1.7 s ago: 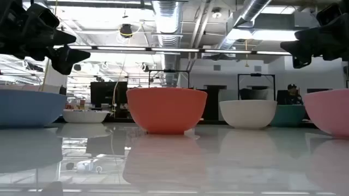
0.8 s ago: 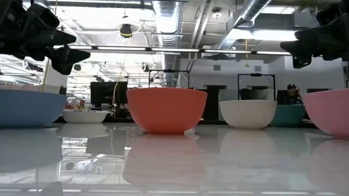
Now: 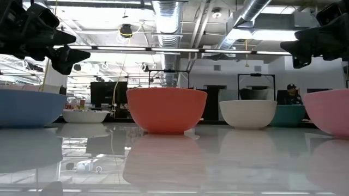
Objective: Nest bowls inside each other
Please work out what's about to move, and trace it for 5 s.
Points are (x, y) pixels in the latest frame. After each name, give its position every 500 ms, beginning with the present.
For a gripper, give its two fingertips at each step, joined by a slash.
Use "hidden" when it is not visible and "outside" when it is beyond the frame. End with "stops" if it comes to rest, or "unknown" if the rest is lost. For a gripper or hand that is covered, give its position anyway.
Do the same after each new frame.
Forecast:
robot's left gripper: (88, 55)/(75, 40) (88, 55)/(75, 39) (92, 65)/(94, 46) (91, 66)/(94, 49) (94, 50)/(92, 29) (82, 4)/outside outside outside (87, 7)/outside (87, 48)/(94, 47) (87, 82)/(94, 84)
robot's right gripper: (293, 39)/(280, 49) (293, 38)/(279, 47) outside/(284, 4) outside outside/(283, 4) outside outside outside (211, 4)/(216, 13) (205, 11)/(211, 20) (199, 22)/(205, 29)

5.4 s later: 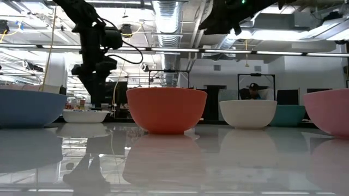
patterned paper bowl: hidden hidden hidden hidden hidden (142, 87) (140, 81) (136, 75) (136, 74) (135, 75) (133, 76)
robot's left gripper: (93, 95)/(101, 95) (96, 81)/(105, 78) (97, 62)/(105, 55) (97, 60)/(105, 52) (99, 58)/(107, 50) (111, 68)/(118, 56) (109, 72)/(116, 59) (114, 75)/(121, 62) (117, 74)/(123, 62) (120, 70)/(120, 69) (119, 73)/(119, 73)
robot's right gripper: (197, 30)/(202, 35) (173, 67)/(176, 66) (173, 99)/(174, 95) (184, 121)/(183, 115) (182, 115)/(182, 114) (155, 80)/(155, 80) (155, 72)/(155, 72) (147, 64)/(147, 64) (147, 64)/(147, 64) (148, 66)/(148, 66) (144, 67)/(146, 63)

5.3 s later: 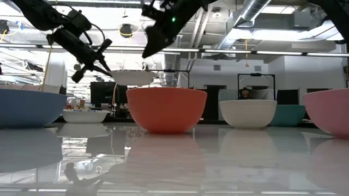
patterned paper bowl: (133, 77) (101, 83) (84, 103) (86, 105) (88, 107) (89, 108) (90, 110) (90, 112) stops
robot's left gripper: (112, 75)/(113, 75) (78, 79)/(78, 79) (62, 100)/(62, 100) (68, 100)/(69, 99) (68, 100)/(78, 92) (68, 103)/(82, 94) (59, 107)/(75, 100) (78, 83)/(90, 74) (85, 53)/(94, 43) stops
robot's right gripper: (144, 55)/(149, 53) (152, 40)/(158, 40) (152, 41)/(157, 42) (153, 42)/(158, 42) (154, 43)/(159, 43) (154, 44)/(159, 44) (156, 46)/(160, 46) (181, 64)/(184, 65) (255, 34)/(254, 43) outside outside

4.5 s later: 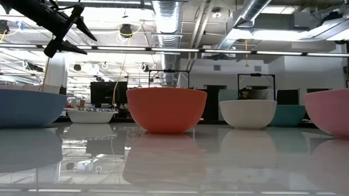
patterned paper bowl: hidden hidden hidden hidden hidden hidden (303, 46) (208, 53) (147, 38) (145, 41) (137, 39)
robot's left gripper: (88, 53)/(96, 40) (87, 53)/(96, 41) (86, 54)/(95, 42) (86, 54)/(95, 42) (86, 54)/(95, 42) (86, 54)/(95, 42) (88, 53)/(96, 40) (93, 47)/(99, 33) (95, 45)/(100, 29) (100, 45)/(106, 31) (105, 43)/(110, 29)
robot's right gripper: outside outside outside outside outside outside outside (201, 27)/(201, 27) (160, 33)/(160, 32) (160, 36)/(160, 36) (156, 34)/(156, 34)

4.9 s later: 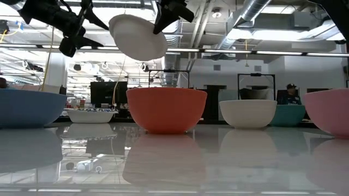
patterned paper bowl: (139, 38) (133, 45) (132, 46) (134, 47) (133, 46) (134, 53) (130, 70) (108, 73) (107, 75) (101, 94) (96, 102)
robot's left gripper: (104, 44)/(109, 29) (108, 42)/(113, 27) (111, 42)/(116, 29) (114, 42)/(117, 35) (114, 39)/(114, 39) (114, 44)/(114, 44) (110, 56)/(110, 56) (89, 59)/(89, 59) (84, 69)/(84, 69) (78, 84)/(78, 84) (75, 91)/(75, 91)
robot's right gripper: (156, 33)/(156, 33) (150, 40)/(150, 40) (149, 42)/(149, 42) (148, 40)/(148, 40) (148, 39)/(148, 39) (146, 41)/(146, 39) (146, 40)/(152, 41) (165, 37)/(172, 38) outside outside outside

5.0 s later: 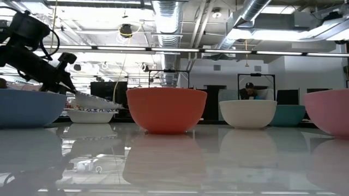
patterned paper bowl: (96, 102) (94, 104) (93, 105) (93, 113) stops
cream plastic bowl: (248, 114) (248, 114) (248, 114) (248, 114) (248, 114) (248, 114) (248, 114) (248, 113) (237, 113) (210, 90) (182, 78)
robot's left gripper: (75, 91)/(75, 91) (74, 93)/(74, 93) (73, 97)/(79, 89) (60, 93)/(72, 85) (75, 77)/(85, 68) (80, 58)/(87, 46) (79, 58)/(86, 47) (79, 58)/(86, 47) (79, 58)/(86, 47) (92, 61)/(99, 49) (114, 60)/(119, 48)
robot's right gripper: outside outside outside outside (210, 11)/(214, 12) (255, 62)/(264, 61) (260, 90)/(270, 91) (261, 110)/(270, 108) (255, 115)/(257, 115) (225, 90)/(225, 90) (193, 76)/(193, 76)

